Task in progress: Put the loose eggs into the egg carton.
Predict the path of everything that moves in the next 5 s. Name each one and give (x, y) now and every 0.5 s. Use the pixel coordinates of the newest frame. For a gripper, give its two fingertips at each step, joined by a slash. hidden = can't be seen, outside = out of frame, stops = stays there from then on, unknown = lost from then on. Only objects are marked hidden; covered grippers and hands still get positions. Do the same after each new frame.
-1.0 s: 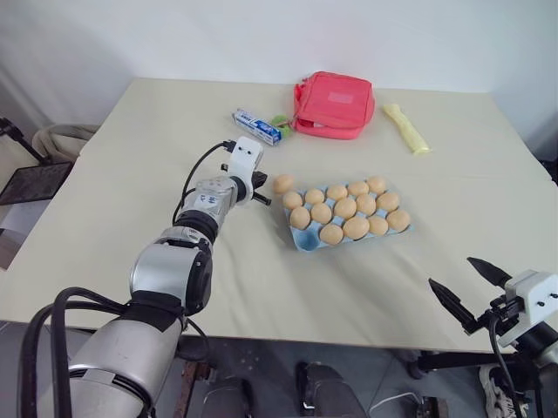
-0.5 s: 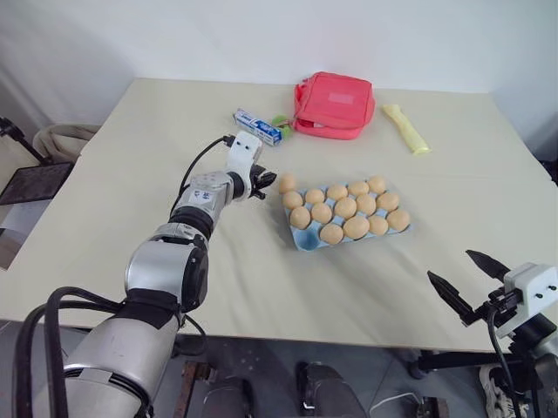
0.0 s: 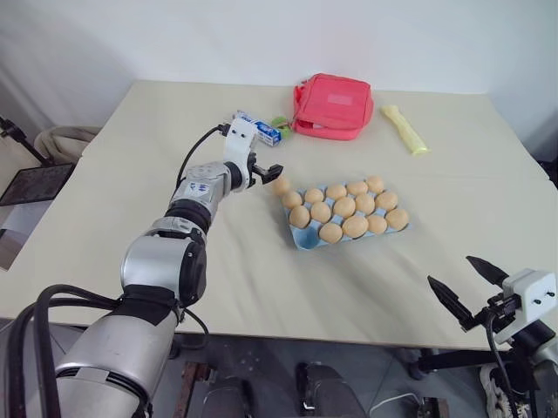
brown egg: (281, 185) (273, 187) (269, 189) (264, 190) (263, 192) (272, 188) (274, 189) (271, 186) (278, 178) (288, 217) (301, 236)
left gripper: (283, 167)/(254, 154) (292, 175)/(260, 163) (288, 176)/(255, 166) (283, 176)/(251, 168) (281, 180)/(248, 174) (286, 185)/(254, 178) (285, 185)/(259, 181) (284, 181)/(265, 176) (293, 176)/(275, 168) (300, 220)/(288, 205) (311, 242)/(301, 224)

